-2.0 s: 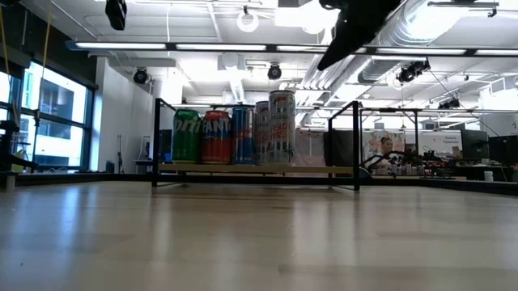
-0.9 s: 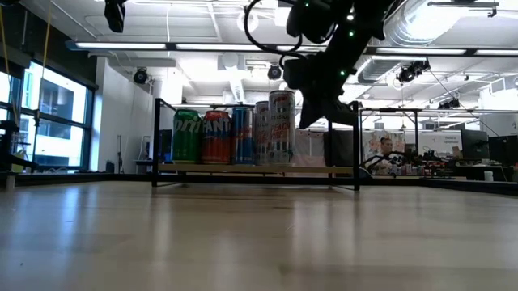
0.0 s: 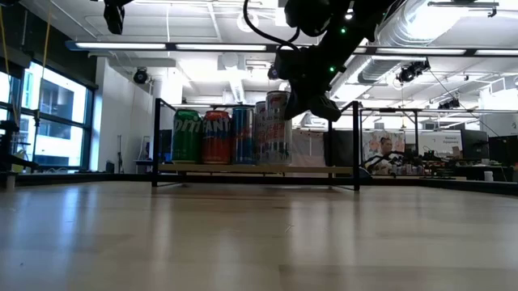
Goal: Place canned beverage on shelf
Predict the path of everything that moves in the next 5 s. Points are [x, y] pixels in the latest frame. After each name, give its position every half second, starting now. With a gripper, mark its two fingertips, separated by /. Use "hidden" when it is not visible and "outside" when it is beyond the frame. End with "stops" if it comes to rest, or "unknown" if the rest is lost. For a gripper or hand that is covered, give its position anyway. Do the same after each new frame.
white Celsius can: [278, 128] [274, 129] [273, 130] [272, 130] [272, 130] [270, 130] [264, 130] stops
robot's right gripper: [286, 117]/[286, 117] [282, 114]/[282, 114] [279, 114]/[279, 114] [275, 111]/[275, 111] [289, 122]/[289, 122] [284, 119]/[284, 119] [278, 118]/[278, 118] [281, 123]/[281, 123] [266, 109]/[266, 109] [259, 113]/[259, 113] [259, 118]/[259, 118]

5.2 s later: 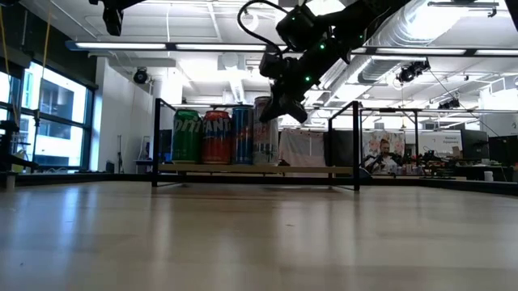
robot's left gripper: outside outside outside [174, 36]/[174, 36] [185, 84]/[185, 84] [188, 99]/[188, 99] [180, 115]/[180, 115] [180, 116]/[180, 116] [189, 82]/[189, 82] outside outside
robot's right gripper: [261, 119]/[261, 119] [261, 118]/[261, 118] [258, 89]/[258, 89] [267, 58]/[267, 58] [289, 41]/[289, 41] [289, 34]/[289, 34] [289, 34]/[289, 34] [289, 34]/[289, 34] [297, 23]/[297, 23] outside outside

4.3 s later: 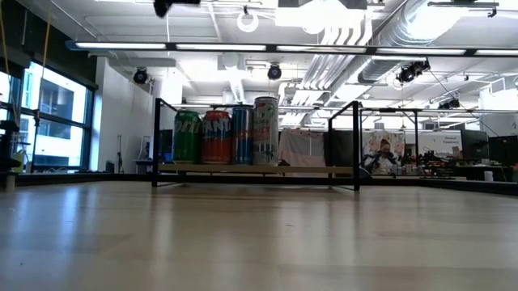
robot's left gripper: [198, 12]/[198, 12] outside outside outside outside [156, 17]/[156, 17] [155, 27]/[155, 27] [158, 68]/[158, 68] [148, 69]/[148, 69] [135, 74]/[135, 74] [135, 70]/[135, 70]

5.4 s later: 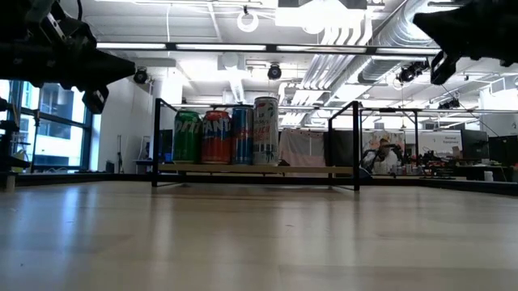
robot's right gripper: [413, 18]/[413, 18] [407, 77]/[407, 77] [408, 75]/[408, 75] [406, 60]/[405, 60] [395, 78]/[395, 78] [399, 72]/[399, 72] [407, 69]/[407, 69] stops

